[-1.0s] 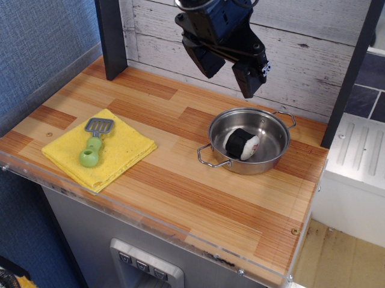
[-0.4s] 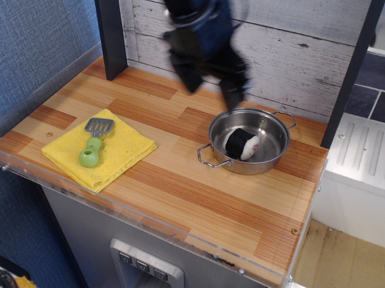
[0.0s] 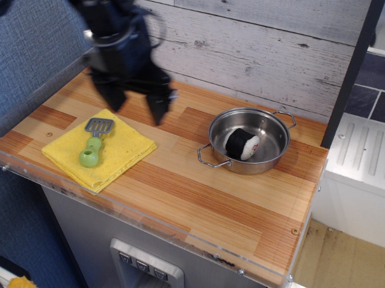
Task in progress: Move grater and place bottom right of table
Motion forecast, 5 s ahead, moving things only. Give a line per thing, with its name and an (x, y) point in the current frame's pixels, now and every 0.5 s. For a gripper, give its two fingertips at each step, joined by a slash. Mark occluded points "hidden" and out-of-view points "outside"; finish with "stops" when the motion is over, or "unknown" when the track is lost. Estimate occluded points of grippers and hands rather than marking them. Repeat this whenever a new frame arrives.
grey spatula with green handle: (95, 141) (95, 141) (95, 141) (94, 141) (91, 140) (91, 140) (105, 115) (152, 86) (216, 112) (253, 169) (260, 201)
black robot gripper: (115, 111)/(158, 125) (83, 137)/(126, 149) (74, 155)/(117, 168) (63, 158)/(104, 170) (60, 162)/(84, 168) (61, 163)/(83, 169) (73, 141)/(94, 146) (115, 112)/(137, 121) (175, 137)/(197, 151) (209, 191)/(230, 207) (218, 215)/(238, 232)

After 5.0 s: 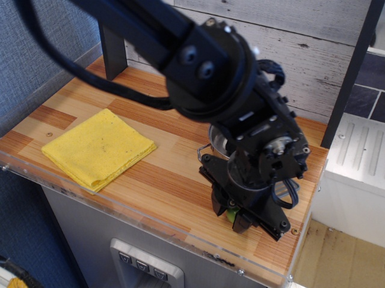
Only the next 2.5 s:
black robot gripper: (218, 215)/(238, 232) (201, 205)/(237, 236) (199, 156)/(243, 186) (189, 120)/(237, 156) stops

